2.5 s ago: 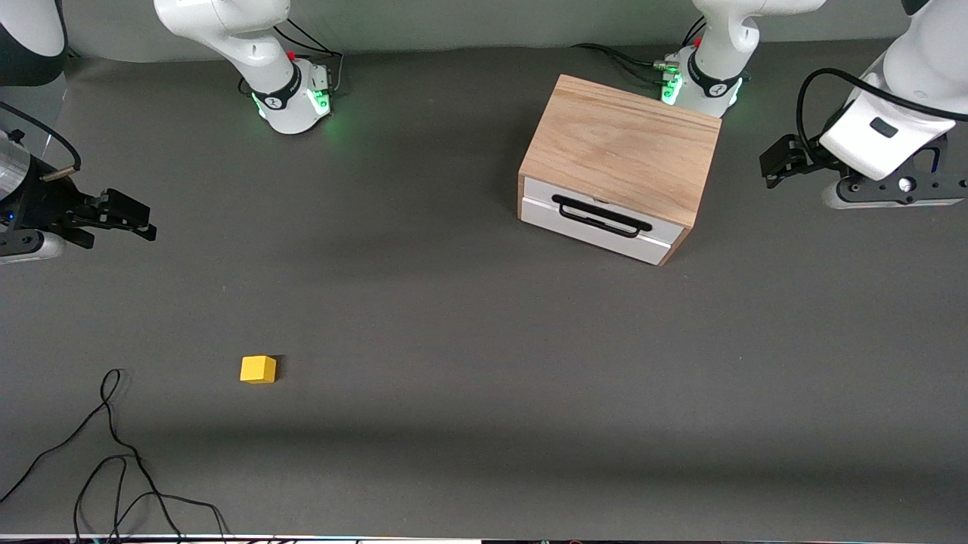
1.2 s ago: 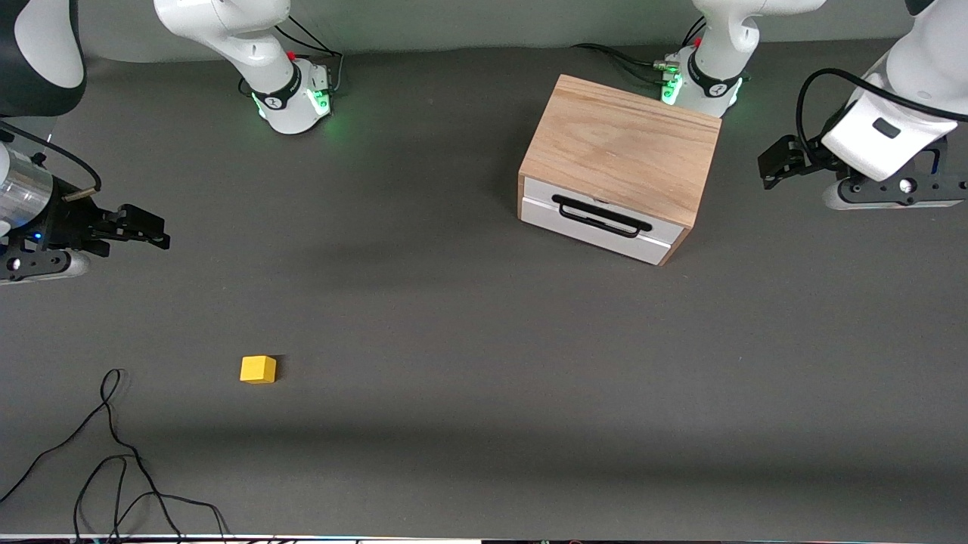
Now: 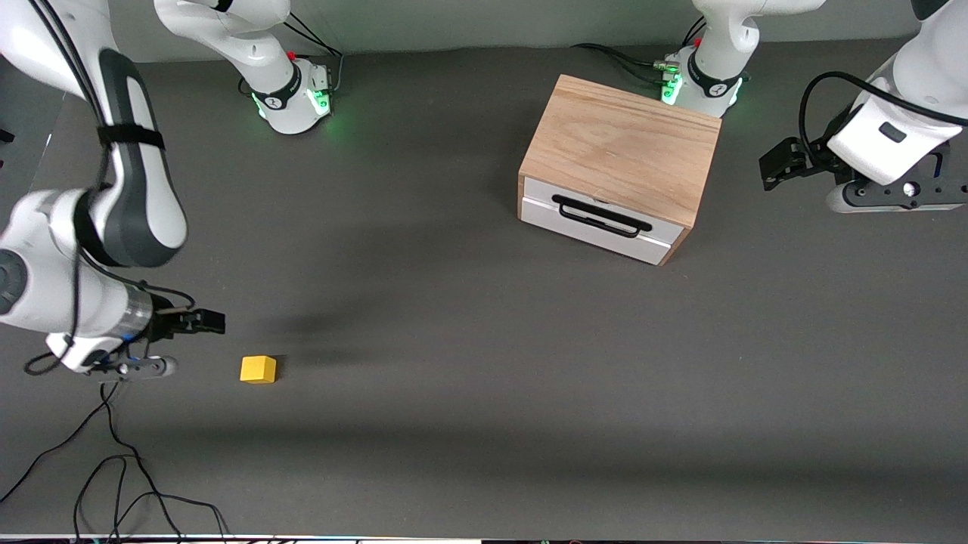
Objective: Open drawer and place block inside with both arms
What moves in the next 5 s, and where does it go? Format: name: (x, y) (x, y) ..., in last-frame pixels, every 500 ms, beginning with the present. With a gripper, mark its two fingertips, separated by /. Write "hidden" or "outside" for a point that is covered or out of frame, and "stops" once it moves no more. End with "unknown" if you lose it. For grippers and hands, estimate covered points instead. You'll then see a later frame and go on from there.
yellow block: (259, 369) (259, 369) (259, 369) (259, 369) (259, 369) (259, 369) (263, 367) (250, 367) (222, 349) (206, 320) (249, 298)
robot's left gripper: (768, 184)/(835, 181) (762, 191)/(826, 189) (709, 221)/(764, 204) (632, 246)/(673, 216) (618, 260)/(645, 222) (590, 261)/(613, 227) (592, 254)/(614, 221) (594, 244)/(605, 228) (594, 248)/(598, 242) (590, 263)/(594, 258) (588, 278)/(596, 267)
robot's right gripper: (173, 332)/(220, 328) (207, 365)/(250, 361) (225, 372)/(266, 370) (237, 375)/(276, 372) (240, 374)/(279, 371) (243, 374)/(277, 372) (256, 372)/(279, 370) (242, 372)/(267, 370) (212, 357)/(238, 353) (195, 328)/(224, 324) (216, 311)/(247, 309)

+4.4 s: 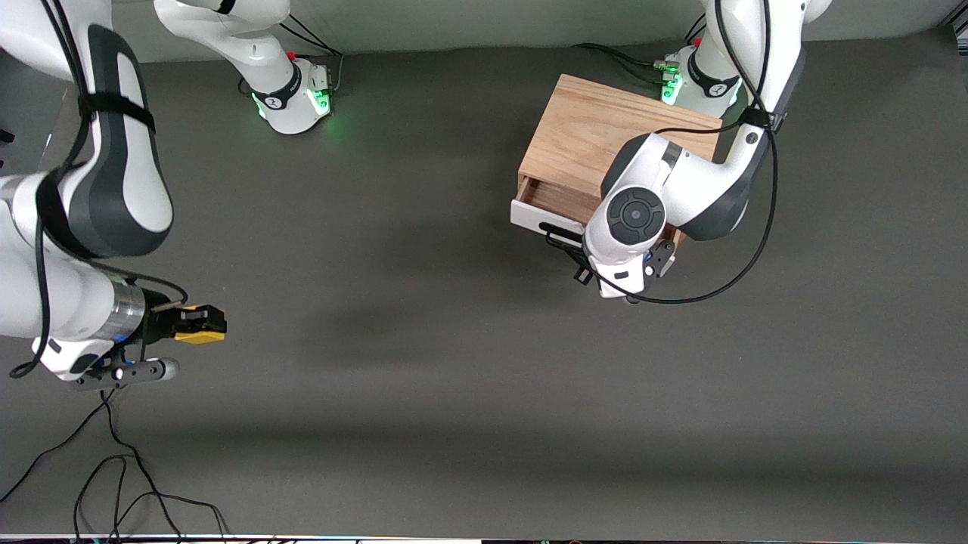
yellow block: (200, 323) (243, 301) (287, 279) (337, 258) (472, 231) (552, 207) (563, 206) (561, 210) stops
robot's left gripper: (590, 262)/(594, 256) (588, 272)/(594, 265) (593, 294)/(620, 264) (670, 249)/(720, 218) (765, 203)/(832, 189) (791, 211)/(861, 206) (789, 212)/(859, 208) (795, 209)/(865, 204) (796, 196)/(865, 194) stops
robot's right gripper: (194, 332)/(223, 328) (208, 315)/(239, 313) (255, 292)/(285, 293) (333, 263)/(363, 270) (458, 234)/(486, 244) (535, 214)/(562, 219) (545, 211)/(571, 215) (544, 215)/(568, 219) (544, 219)/(569, 224) (539, 217)/(580, 225) (532, 213)/(579, 222)

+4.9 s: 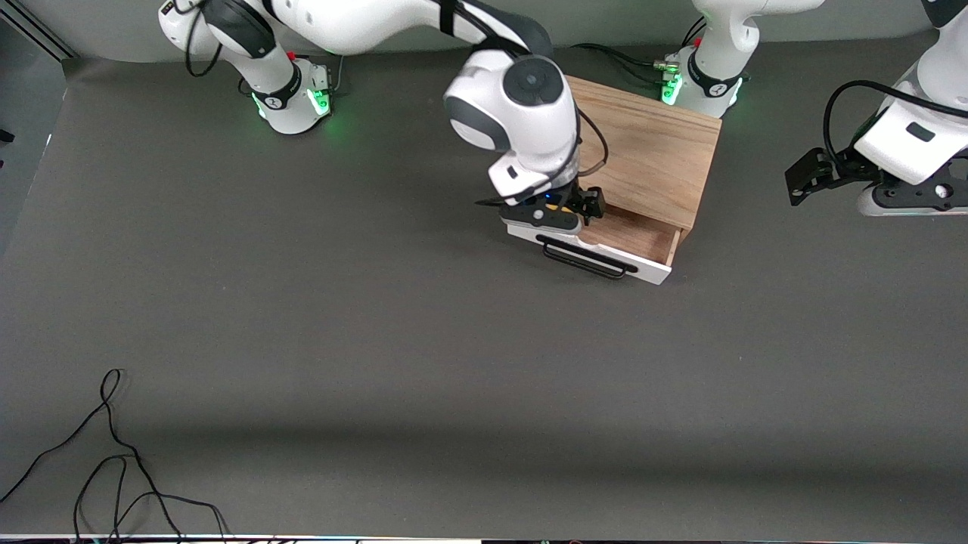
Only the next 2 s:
robot's right gripper: (538, 213)/(584, 222) (430, 229)/(481, 246) (259, 243)/(315, 252) (110, 233)/(164, 237) (103, 229)/(159, 231)

